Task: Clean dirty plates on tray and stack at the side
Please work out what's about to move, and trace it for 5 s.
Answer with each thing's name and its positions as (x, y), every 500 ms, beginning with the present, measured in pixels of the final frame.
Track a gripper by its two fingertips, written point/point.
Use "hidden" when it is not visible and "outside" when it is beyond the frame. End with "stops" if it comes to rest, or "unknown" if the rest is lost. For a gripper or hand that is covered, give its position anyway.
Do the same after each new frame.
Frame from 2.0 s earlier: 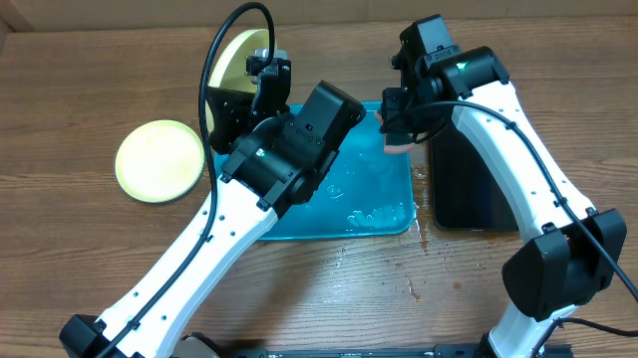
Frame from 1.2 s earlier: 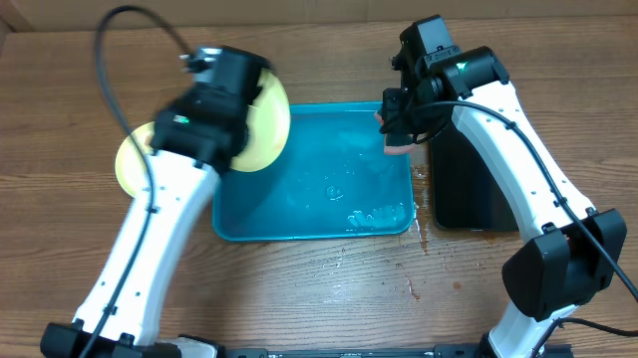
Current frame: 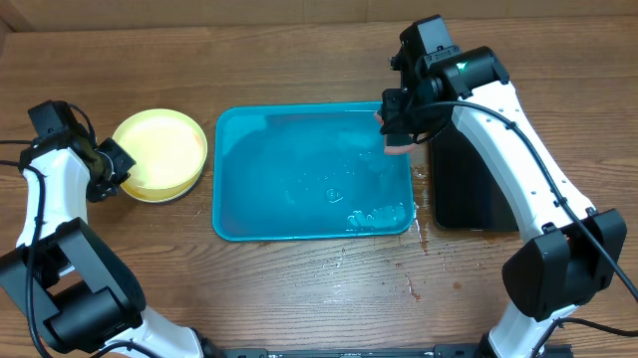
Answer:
pink and green sponge: (396, 132) (396, 132) (398, 131) (455, 142) (489, 165) (483, 174) stops
robot's left gripper: (124, 175)/(124, 175) (116, 184)/(131, 169) (161, 158)/(183, 145) (240, 143)/(276, 139) (251, 143)/(290, 141) stops
robot's right gripper: (393, 126)/(393, 126) (393, 126)/(393, 126) (397, 124)/(397, 124) (470, 126)/(470, 126) (487, 161)/(487, 161) (472, 173)/(487, 174) (473, 104)/(522, 108) (501, 117)/(565, 117) (498, 198)/(563, 189) (502, 187)/(569, 180) (503, 134)/(576, 117)

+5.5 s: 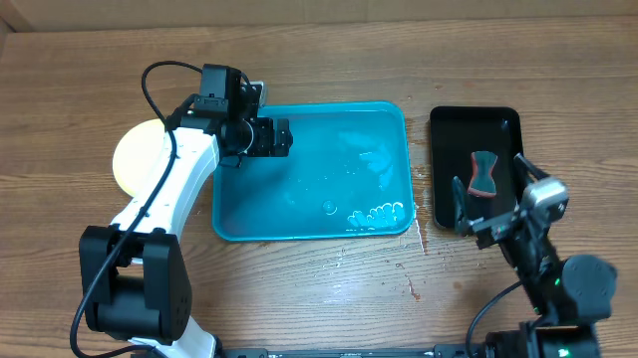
robot's left gripper: (247, 141)/(290, 140) (247, 141)/(290, 140) (247, 141)/(290, 140) (247, 141)/(290, 140) (246, 143)/(289, 141) (204, 108)/(260, 113) (184, 175)/(243, 184) (194, 198)/(250, 211) (196, 204)/(250, 217) stops
robot's right gripper: (453, 179)/(512, 157) (453, 197)/(508, 184) (447, 207)/(499, 197) stops

